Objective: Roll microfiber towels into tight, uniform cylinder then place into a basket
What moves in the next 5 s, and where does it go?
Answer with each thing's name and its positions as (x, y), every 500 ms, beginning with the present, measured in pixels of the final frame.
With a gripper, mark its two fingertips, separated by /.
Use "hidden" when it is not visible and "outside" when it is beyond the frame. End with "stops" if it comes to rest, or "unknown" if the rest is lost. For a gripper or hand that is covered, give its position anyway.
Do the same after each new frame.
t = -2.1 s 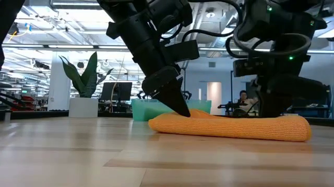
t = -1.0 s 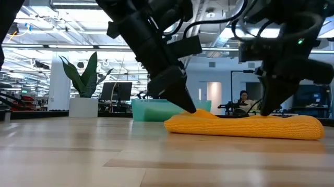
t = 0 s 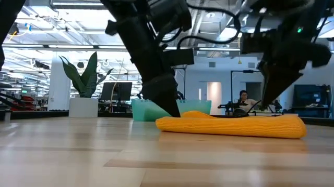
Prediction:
orange microfiber towel: (231, 126) (231, 126) (224, 125) (201, 124) (174, 123) (176, 124) (180, 126) (173, 128) (161, 131) stops
robot's left gripper: (177, 112)/(178, 117) (203, 95)/(205, 97) (202, 124)/(204, 129) (161, 123)/(157, 129) (207, 95)/(210, 98) (204, 113)/(208, 118) (190, 131)/(188, 137) (145, 135)/(128, 143) (130, 81)/(115, 86) (101, 105)/(90, 111) (78, 104)/(67, 109)
robot's right gripper: (264, 106)/(264, 105) (254, 58)/(254, 58) (251, 34)/(251, 35) (250, 38)/(250, 39) (250, 38)/(250, 39) (250, 38)/(250, 38) (249, 37)/(249, 38) (249, 37)/(249, 38) (227, 31)/(227, 32) (190, 47)/(190, 48) (166, 75)/(166, 75)

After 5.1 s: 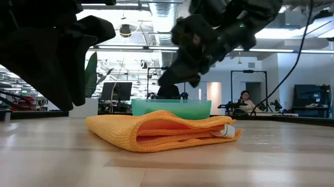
orange microfiber towel: (161, 131) (161, 131) (165, 130) (187, 128) (201, 127) (204, 127) stops
robot's left gripper: (78, 104)/(68, 109) (76, 104)/(66, 109) (76, 104)/(65, 109) (74, 104)/(64, 109) (74, 104)/(65, 109) (75, 104)/(66, 108) (87, 101)/(80, 107) (138, 90)/(129, 100) (156, 81)/(148, 89) (165, 81)/(160, 89) (172, 109)/(165, 125)
robot's right gripper: (161, 81)/(161, 81) (154, 104)/(154, 104) (163, 123)/(163, 123) (189, 123)/(189, 124) (211, 124)/(211, 124) (226, 76)/(226, 77) (262, 66)/(261, 67) (266, 82)/(265, 82) (257, 88)/(249, 88) (259, 130)/(234, 116) (257, 136)/(233, 124)

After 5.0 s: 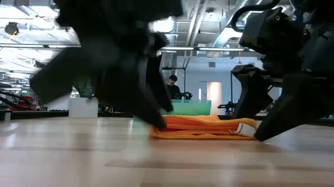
orange microfiber towel: (204, 127) (204, 127) (206, 127) (212, 128) (224, 118) (227, 118) (218, 119) (212, 121) (213, 122) (210, 122) (209, 123)
robot's left gripper: (172, 109)/(165, 125) (169, 120)/(162, 136) (167, 138)/(159, 152) (160, 145)/(160, 145) (148, 125)/(148, 126) (155, 119)/(155, 118) (157, 121)/(158, 121) (164, 119)/(164, 118) (144, 125)/(145, 122) (206, 82)/(204, 80) (209, 123)/(209, 126)
robot's right gripper: (257, 136)/(233, 124) (259, 138)/(235, 126) (261, 139)/(236, 127) (261, 138)/(257, 137) (284, 112)/(283, 112) (303, 114)/(302, 114) (261, 116)/(260, 117) (251, 124)/(251, 124) (256, 128)/(256, 129) (249, 126)/(249, 127) (248, 125)/(248, 126)

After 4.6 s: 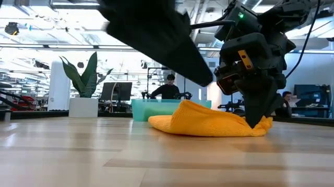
robot's left gripper: (213, 81)/(212, 79) (209, 123)/(209, 125) (208, 109)/(209, 113) (186, 122)/(188, 127) (178, 139)/(179, 144) (176, 141)/(177, 147) stops
robot's right gripper: (249, 126)/(249, 127) (248, 125)/(248, 126) (249, 126)/(250, 126) (250, 126)/(251, 127) (250, 122)/(256, 131) (250, 110)/(258, 125) (254, 46)/(249, 66) (268, 62)/(257, 75) (263, 113)/(261, 114) (246, 119)/(246, 120) (235, 123)/(235, 123)

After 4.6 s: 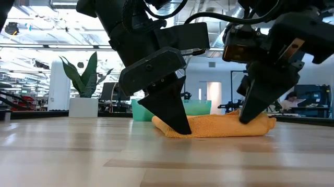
robot's left gripper: (176, 142)/(177, 148) (176, 142)/(177, 147) (163, 117)/(163, 122) (191, 88)/(191, 93) (192, 114)/(192, 114) (175, 135)/(175, 135) (168, 143)/(168, 143) (164, 146)/(164, 146) stops
robot's right gripper: (243, 118)/(243, 118) (237, 130)/(236, 130) (239, 132)/(239, 132) (239, 133)/(239, 133) (240, 133)/(240, 133) (243, 134)/(243, 134) (245, 132)/(244, 136) (262, 84)/(258, 92) (287, 56)/(273, 62) (274, 43)/(262, 41) (279, 79)/(260, 76)

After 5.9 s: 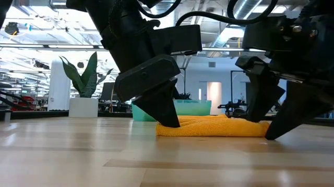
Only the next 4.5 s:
orange microfiber towel: (213, 126) (206, 126) (200, 125) (200, 125) (200, 125) (201, 125) (201, 125) (204, 126) (215, 125) (227, 124)
robot's left gripper: (166, 144)/(166, 144) (168, 133)/(168, 133) (155, 107)/(155, 108) (153, 125)/(152, 131) (156, 124)/(154, 137) (165, 107)/(163, 120) (160, 130)/(160, 142) (149, 136)/(148, 137) (141, 117)/(141, 117) (125, 104)/(125, 103)
robot's right gripper: (263, 142)/(245, 128) (246, 139)/(241, 135) (241, 139)/(240, 137) (242, 139)/(240, 137) (242, 139)/(241, 138) (242, 139)/(241, 138) (244, 140)/(243, 139) (258, 143)/(257, 142) outside outside

